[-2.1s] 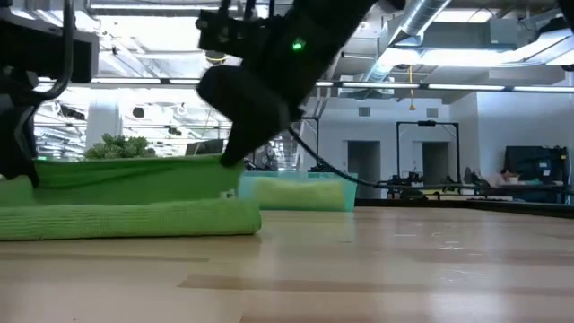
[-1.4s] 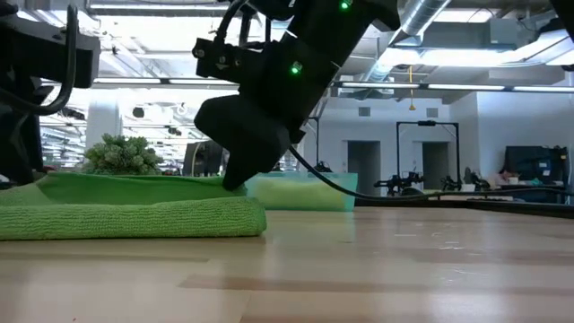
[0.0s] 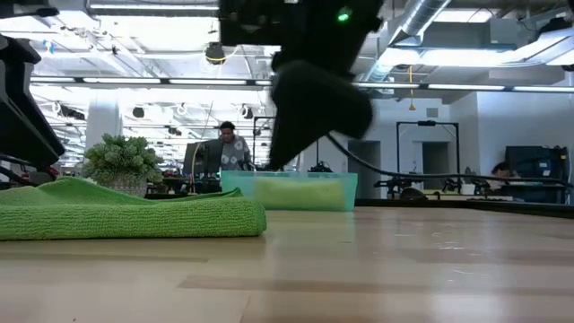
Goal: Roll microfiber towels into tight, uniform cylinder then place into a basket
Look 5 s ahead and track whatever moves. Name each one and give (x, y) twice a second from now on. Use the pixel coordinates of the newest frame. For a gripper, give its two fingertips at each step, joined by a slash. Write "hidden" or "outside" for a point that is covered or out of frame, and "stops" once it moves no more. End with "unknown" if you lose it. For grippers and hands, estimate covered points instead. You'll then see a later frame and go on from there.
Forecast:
robot's left gripper: (59, 151)/(51, 159) (80, 156)/(67, 162) (104, 70)/(84, 63) (103, 66)/(84, 61) (85, 111)/(64, 108) (81, 102)/(56, 97) (62, 112)/(10, 101) (51, 130)/outside outside outside (1, 225)/outside
robot's right gripper: (262, 170)/(264, 159) (324, 124)/(323, 114) (381, 126)/(378, 117) (394, 89)/(394, 86) (381, 59)/(381, 62) outside (327, 2)/(316, 18) (279, 78)/(274, 85) (226, 157)/(229, 145) (212, 176)/(217, 163) (220, 220)/(224, 201)

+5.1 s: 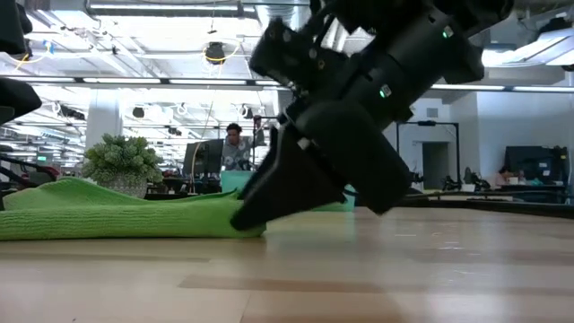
green microfiber towel: (124, 213) (124, 212) (126, 207) (129, 202) (131, 197) (148, 201) (169, 207) (175, 208) (136, 189) (139, 197) (144, 200)
robot's left gripper: (1, 225)/outside (5, 227)/outside (3, 228)/(1, 230) outside outside outside (34, 201)/(34, 201) (37, 195)/(37, 195) outside outside outside
robot's right gripper: (224, 224)/(228, 204) (233, 233)/(234, 219) (238, 232)/(238, 231) (235, 218)/(235, 217) (233, 200)/(232, 200) (224, 175)/(224, 177) (253, 206)/(254, 206) (297, 234)/(297, 234) (264, 177)/(264, 179) (251, 176)/(252, 176) (269, 206)/(270, 206)

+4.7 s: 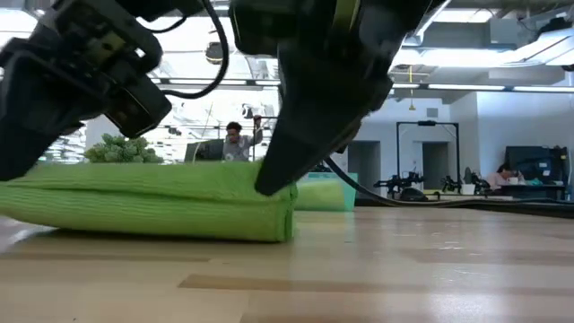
green microfiber towel: (140, 200) (135, 195) (119, 188) (118, 196) (127, 211) (140, 220) (141, 220) (141, 211) stops
robot's left gripper: outside outside outside outside outside (1, 222)/(1, 222) (12, 230)/(12, 230) (8, 232)/(8, 232) (3, 231)/(2, 231) stops
robot's right gripper: (260, 196)/(260, 196) (274, 193)/(274, 193) (243, 191)/(243, 191) (252, 180)/(252, 181) (249, 220)/(249, 220) (243, 246)/(243, 247) (240, 245)/(244, 247) (263, 212)/(269, 220) (259, 147)/(240, 145) (235, 198)/(207, 177) (208, 211)/(192, 187)

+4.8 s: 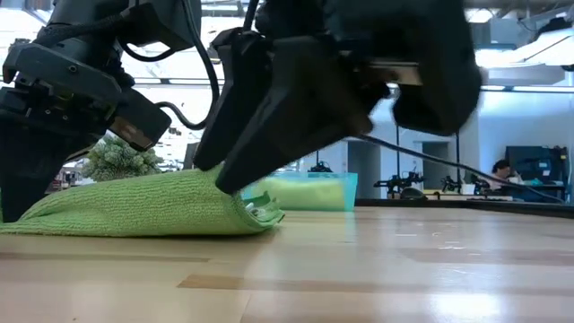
robot's left gripper: outside outside outside outside (27, 169)/(3, 165) (22, 179)/outside (70, 199)/(45, 207) (53, 231)/(23, 243) (12, 243)/outside outside outside
robot's right gripper: (214, 192)/(191, 167) (226, 240)/(210, 215) (230, 249)/(221, 234) (227, 244)/(226, 243) (228, 245)/(227, 244) (229, 246)/(228, 245) (233, 249)/(233, 248) (235, 253)/(232, 247) (301, 224)/(284, 210) (216, 163)/(206, 153) (207, 194)/(193, 172)

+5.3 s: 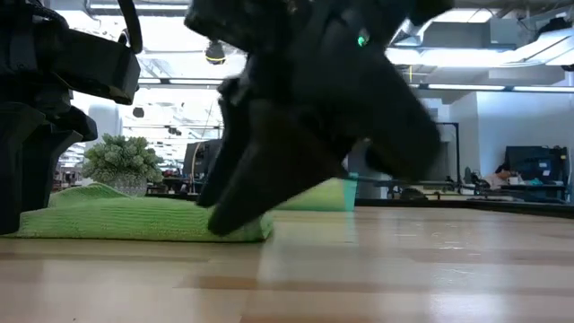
green microfiber towel: (137, 217) (134, 218) (127, 215) (126, 215) (126, 216) (124, 218) (121, 212) (127, 197) (132, 204) (124, 208) (123, 202)
robot's left gripper: outside (8, 233)/outside (6, 191)/outside (8, 144)/outside (15, 211)/outside (12, 239)/outside outside outside outside outside outside
robot's right gripper: (214, 241)/(201, 214) (213, 251)/(212, 235) (215, 248)/(215, 244) (216, 250)/(216, 246) (217, 250)/(216, 248) (217, 254)/(217, 252) (191, 226)/(191, 226) (156, 181)/(157, 182) (170, 192)/(173, 194) (201, 212)/(206, 214) (222, 127)/(225, 151)

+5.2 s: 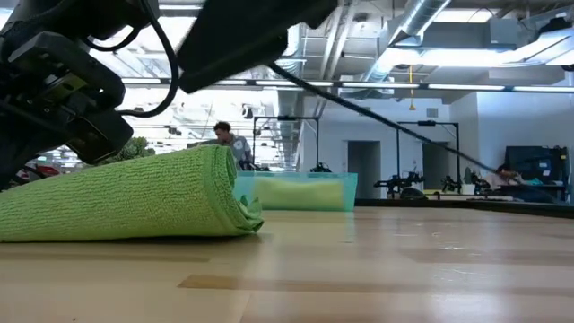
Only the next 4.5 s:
green microfiber towel: (123, 199) (120, 209) (118, 217) (118, 216) (117, 217) (117, 215) (117, 213) (121, 214) (123, 209) (124, 217)
robot's left gripper: outside outside outside outside outside (5, 113)/outside outside (22, 203)/outside (36, 197)/(12, 193) (55, 193)/(42, 192)
robot's right gripper: (173, 58)/(175, 85) (142, 168)/(150, 165) (166, 236)/(174, 227) (179, 239)/(185, 231) (180, 240)/(186, 232) (179, 240)/(186, 232) (178, 241)/(184, 233) (178, 242)/(185, 234) stops

